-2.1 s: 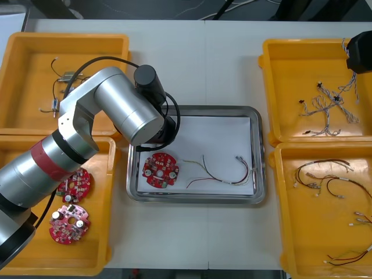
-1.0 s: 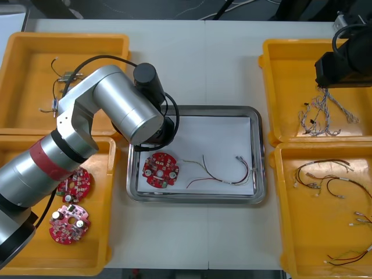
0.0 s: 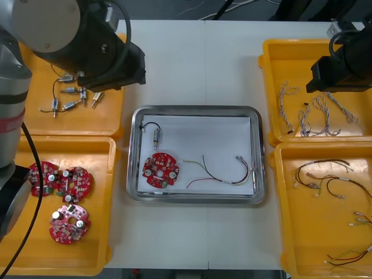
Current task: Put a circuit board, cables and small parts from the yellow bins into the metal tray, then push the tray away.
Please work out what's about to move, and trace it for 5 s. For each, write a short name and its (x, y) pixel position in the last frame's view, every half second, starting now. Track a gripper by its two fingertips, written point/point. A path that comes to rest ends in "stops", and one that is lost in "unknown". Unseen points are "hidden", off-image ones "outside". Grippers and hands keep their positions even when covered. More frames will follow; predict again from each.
grey-white twisted cable: (324, 117) (324, 117) (324, 117) (324, 117) (324, 117) (324, 117) (325, 115) (327, 113) (332, 108) (339, 97) (328, 92)
robot's left gripper: (144, 83)/(123, 88) (89, 71)/(67, 74) (47, 87)/(24, 90) (47, 80)/(26, 84) (47, 80)/(28, 85) (50, 83)/(31, 88) (63, 88)/(45, 92) (64, 92)/(46, 96) (65, 103)/(48, 106) (62, 105)/(44, 107) (55, 104)/(37, 108)
robot's right gripper: (308, 91)/(328, 91) (322, 92)/(341, 91) (338, 95)/(357, 97) (329, 108)/(347, 108) (327, 115)/(345, 115) (327, 120)/(345, 120) (321, 123)/(338, 124) (329, 123)/(330, 123) (332, 110)/(332, 110) (344, 97)/(344, 97) (338, 90)/(338, 90)

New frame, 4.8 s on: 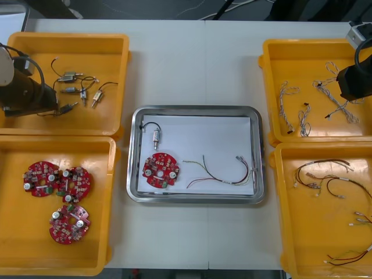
small silver solenoid with black wire: (55, 102) (55, 102) (55, 102) (55, 102) (55, 102) (55, 102) (55, 102) (55, 102) (52, 101) (48, 98) (56, 92)
grey-white twisted cable: (339, 90) (311, 94) (283, 98) (239, 116) (223, 134) (220, 137) stops
robot's left gripper: (56, 107)/(38, 111) (55, 101)/(37, 105) (57, 95)/(40, 99) (55, 96)/(38, 100) (57, 97)/(39, 101) (64, 100)/(46, 103) (64, 102)/(48, 104) (59, 102)/(50, 103) (57, 102)/(52, 102) (52, 99)/(47, 100) (60, 89)/(54, 89)
robot's right gripper: (343, 91)/(344, 91) (325, 92)/(325, 92) (290, 101)/(290, 100) (248, 116)/(248, 115) (229, 133)/(229, 133) (225, 136)/(225, 136) (221, 140)/(224, 123) (222, 143)/(225, 126) (236, 130)/(240, 113) (250, 117)/(256, 99) (255, 96)/(268, 83)

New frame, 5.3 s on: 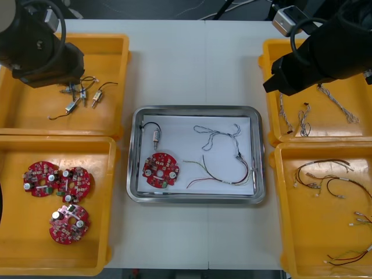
small silver solenoid with black wire: (71, 85) (115, 107) (146, 122) hidden hidden hidden (167, 133) stops
robot's left gripper: (78, 82)/(72, 83) (121, 106)/(115, 106) (157, 121)/(152, 121) (170, 126)/(165, 126) (174, 134)/(169, 133) (173, 136)/(168, 136) (171, 135)/(166, 134) (178, 135)/(160, 133) (176, 136)/(158, 135) (160, 124)/(140, 126) (112, 93)/(90, 97)
robot's right gripper: (266, 89)/(283, 82) (294, 102)/(314, 103) (327, 123)/(349, 127) (342, 141)/(365, 146) (346, 146)/(369, 152) (346, 147)/(369, 152) (346, 148)/(369, 154) (349, 150)/outside stops

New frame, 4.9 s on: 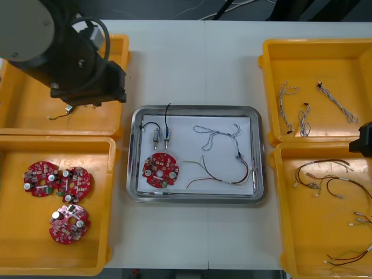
robot's left gripper: (124, 100)/(102, 103) (62, 105)/(39, 110) (36, 122)/(11, 127) (38, 124)/(14, 129) (40, 127)/(16, 129) (45, 125)/(21, 127) stops
robot's right gripper: (351, 150)/outside (348, 151)/(371, 156) (314, 156)/(336, 156) (275, 174)/(294, 165) (249, 183)/(260, 166) (220, 185)/(224, 165) (205, 199)/(205, 178) (202, 206)/(202, 186) (199, 209)/(198, 189) (201, 206)/(201, 186) (200, 200)/(200, 194)

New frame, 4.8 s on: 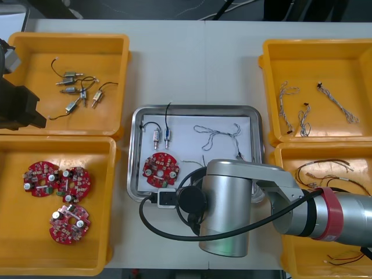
metal tray: (196, 154) (192, 148) (194, 142) (195, 136) (196, 125) (194, 112) (194, 101) (194, 89) (194, 78) (194, 69) (194, 59)
small silver solenoid with black wire: (155, 134) (152, 128) (152, 124) (155, 118) (155, 108) (155, 96) (157, 85) (158, 74) (159, 64) (160, 55) (160, 46)
small silver solenoid with black wire: (167, 132) (164, 126) (164, 121) (166, 115) (167, 105) (166, 94) (168, 83) (169, 72) (170, 62) (171, 53) (171, 44)
grey-white twisted cable: (219, 136) (215, 130) (215, 125) (217, 119) (217, 109) (216, 99) (216, 88) (217, 78) (217, 68) (217, 60) (217, 52)
round red circuit board: (160, 170) (158, 163) (159, 159) (161, 152) (161, 141) (160, 128) (161, 116) (162, 104) (163, 93) (163, 83) (163, 73)
red, black and yellow wire harness: (222, 174) (218, 167) (219, 161) (220, 154) (219, 143) (217, 130) (217, 119) (217, 107) (217, 97) (216, 87) (215, 78)
robot's right gripper: (200, 203)/(200, 191) (195, 195)/(195, 190) (198, 189)/(198, 184) (199, 182)/(199, 177) (199, 168)/(200, 164) (196, 155)/(196, 151) (195, 142)/(195, 138) (195, 129)/(196, 125) (197, 118)/(197, 114) (196, 108)/(196, 104) (194, 97)/(194, 93)

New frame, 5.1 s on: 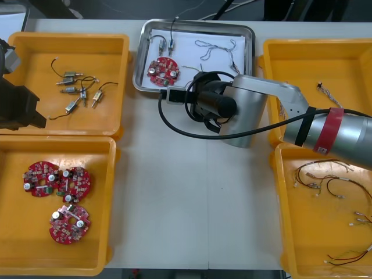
grey-white twisted cable: (217, 50) (212, 47) stops
robot's right gripper: (193, 96)/(194, 92) (190, 91)/(190, 87) (192, 90)/(192, 87) (194, 98)/(195, 81) (193, 111)/(194, 93) (201, 124)/(206, 105) (229, 131)/(237, 112) (251, 114)/(265, 100) (283, 108)/(302, 102) (326, 111)/(348, 110) (353, 126)/outside

